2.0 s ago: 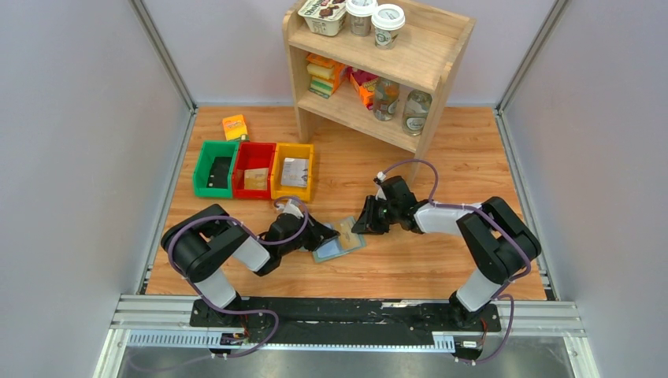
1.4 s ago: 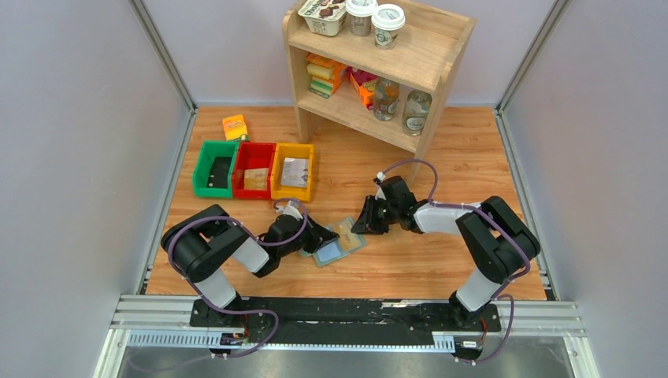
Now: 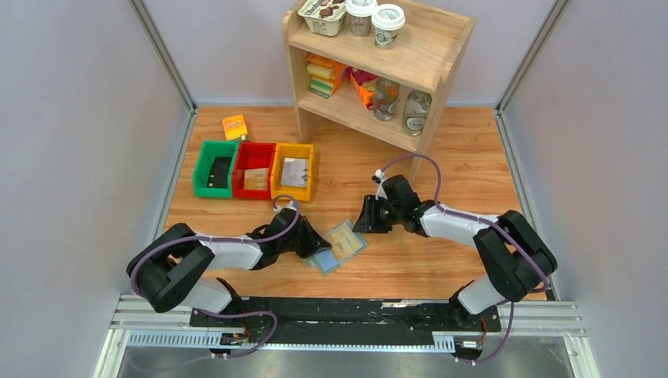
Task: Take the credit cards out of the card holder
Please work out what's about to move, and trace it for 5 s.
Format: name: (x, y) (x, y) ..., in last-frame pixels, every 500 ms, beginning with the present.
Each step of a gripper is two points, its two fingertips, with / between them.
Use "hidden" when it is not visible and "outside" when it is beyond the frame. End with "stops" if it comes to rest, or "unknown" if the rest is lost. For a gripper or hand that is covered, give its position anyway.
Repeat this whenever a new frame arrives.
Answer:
gold credit card: (344, 241) (344, 242) (342, 243) (339, 245) (336, 247) (334, 248) (331, 250) (330, 250) (330, 250) (324, 251) (302, 234)
robot's left gripper: (330, 246)/(330, 246) (331, 246)/(331, 246) (328, 247)/(328, 247) (324, 252)/(324, 252) (322, 253)/(322, 253) (323, 250)/(323, 250) (317, 251)/(320, 249) (316, 248)/(321, 243) (319, 245)/(322, 242) (317, 240)/(317, 240) (297, 243)/(297, 243)
robot's right gripper: (353, 230)/(360, 230) (346, 239)/(348, 239) (347, 238)/(348, 238) (347, 238)/(347, 238) (348, 237)/(349, 237) (338, 233)/(340, 233) stops

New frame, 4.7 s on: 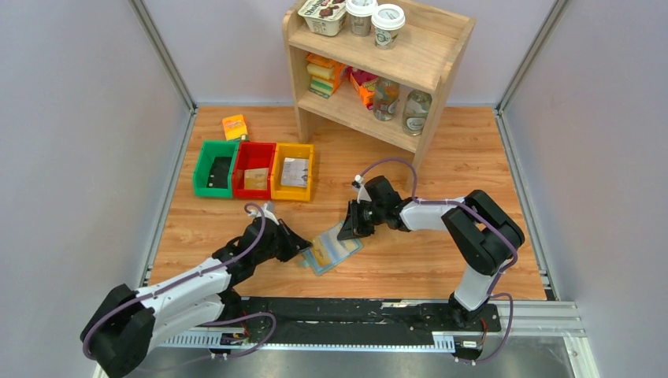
teal card holder: (331, 249) (332, 248) (333, 247) (333, 247) (333, 247) (333, 247) (333, 247) (334, 247) (339, 247) (344, 247) (348, 246)
gold credit card: (319, 253) (289, 220) (260, 190) (258, 182) stops
robot's left gripper: (311, 244)/(311, 244) (283, 226)/(283, 226) (248, 185)/(248, 185) (240, 169)/(240, 169) (250, 172)/(251, 169) (242, 176)/(247, 169) (279, 200)/(287, 196) (304, 243)/(312, 242) (308, 255)/(312, 254) (318, 253)/(321, 252) (321, 252)/(324, 251)
robot's right gripper: (339, 237)/(340, 237) (340, 233)/(344, 233) (356, 208)/(371, 208) (372, 212)/(389, 212) (377, 215)/(393, 215) (381, 221)/(400, 221) (375, 229)/(391, 228) (346, 237)/(363, 233) (339, 246)/(356, 241) (337, 248)/(352, 244) (320, 258)/(332, 253)

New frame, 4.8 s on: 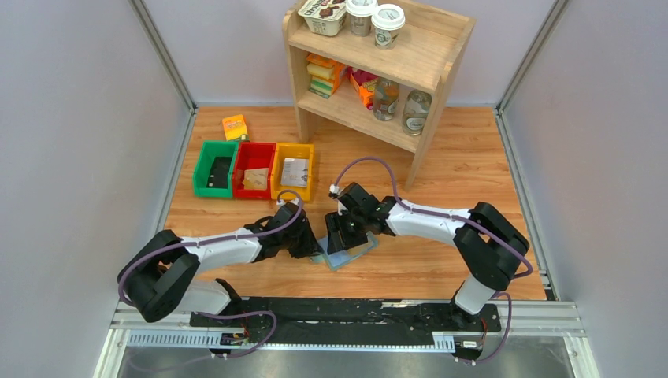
gold credit card: (359, 241) (360, 240) (360, 240) (359, 240) (358, 240) (356, 240) (354, 239) (350, 241) (346, 241) (336, 242) (319, 247)
robot's left gripper: (320, 252)/(323, 251) (320, 251)/(323, 250) (308, 236)/(318, 231) (341, 237)/(349, 232) (345, 240)/(353, 234) (347, 238)/(350, 235) (349, 235)/(351, 234) (350, 237)/(352, 235) (342, 239)/(344, 238) (336, 241)/(336, 240) (316, 246)/(316, 246)
robot's right gripper: (328, 253)/(342, 248) (321, 256)/(334, 250) (352, 228)/(363, 226) (359, 231)/(368, 229) (359, 238)/(367, 238) (357, 238)/(365, 238) (355, 237)/(362, 238) (352, 237)/(360, 239) stops

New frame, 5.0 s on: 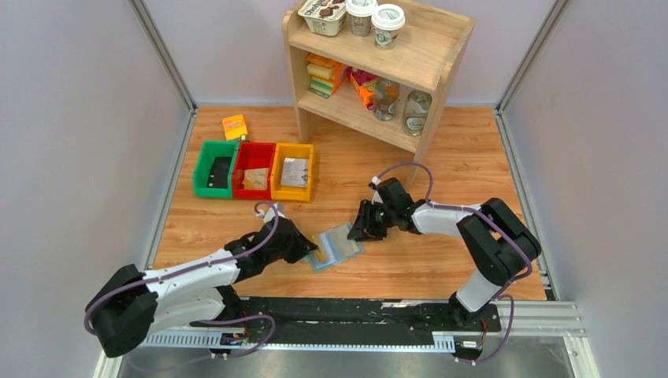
gold credit card: (318, 247) (285, 224) (252, 193) (252, 170) (256, 177) stops
robot's left gripper: (316, 246)/(316, 246) (281, 224)/(281, 224) (251, 194)/(251, 194) (248, 167)/(248, 167) (253, 170)/(253, 168) (253, 174)/(253, 166) (263, 189)/(268, 180) (303, 226)/(316, 223) (307, 249)/(316, 247) (311, 253)/(317, 251) (314, 253)/(319, 251)
robot's right gripper: (348, 237)/(355, 239) (348, 227)/(362, 228) (371, 196)/(394, 192) (390, 200)/(417, 197) (405, 192)/(431, 195) (401, 192)/(428, 193) (382, 207)/(407, 206) (353, 233)/(375, 228) (349, 241)/(363, 238) (349, 246)/(361, 243) (343, 245)/(365, 239)

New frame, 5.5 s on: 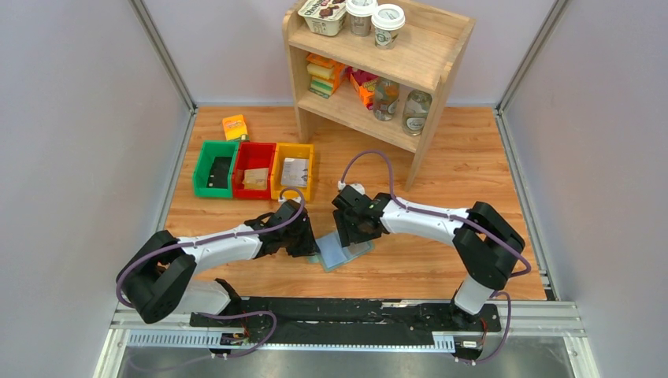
robot's left gripper: (315, 253)/(320, 251) (316, 253)/(321, 251) (317, 253)/(323, 251) (319, 253)/(324, 251) (320, 253)/(324, 251) (320, 253)/(325, 251) (319, 253)/(323, 252) (307, 247)/(315, 243) (339, 234)/(348, 229) (347, 243)/(355, 237) (346, 240)/(350, 238)
robot's right gripper: (346, 243)/(364, 238) (347, 245)/(364, 240) (343, 245)/(357, 241) (330, 249)/(343, 246) (345, 243)/(359, 240) (341, 245)/(349, 243) (333, 254)/(340, 252) (330, 251)/(341, 247) (361, 228)/(371, 227) (359, 237)/(368, 236) (359, 239)/(366, 239)

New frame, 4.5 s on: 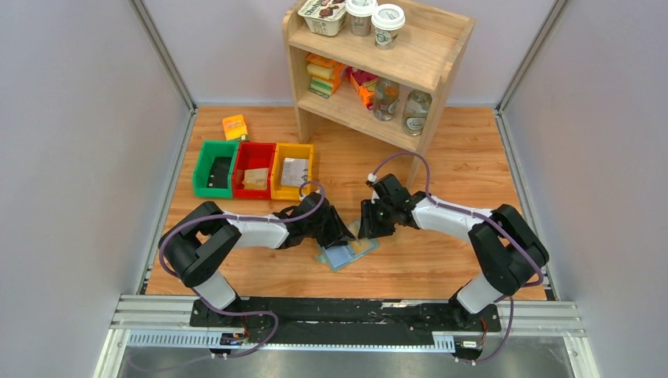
gold credit card: (359, 240) (357, 239) (356, 239) (354, 239) (352, 240) (350, 241) (346, 242) (337, 246) (323, 241) (293, 205) (254, 178)
robot's left gripper: (347, 243)/(355, 237) (347, 240)/(350, 237) (351, 236)/(354, 234) (355, 236)/(358, 234) (350, 238)/(351, 238) (346, 241)/(347, 241) (343, 242)/(343, 242) (337, 247)/(337, 247) (320, 245)/(320, 245) (291, 207)/(291, 207) (253, 178)/(253, 178)
robot's right gripper: (359, 237)/(368, 236) (358, 239)/(366, 239) (358, 239)/(366, 239) (359, 239)/(366, 239) (355, 240)/(362, 240) (354, 240)/(361, 241) (354, 240)/(361, 241) (354, 239)/(361, 240) (354, 237)/(363, 238) (355, 214)/(379, 213) (367, 213)/(392, 208)

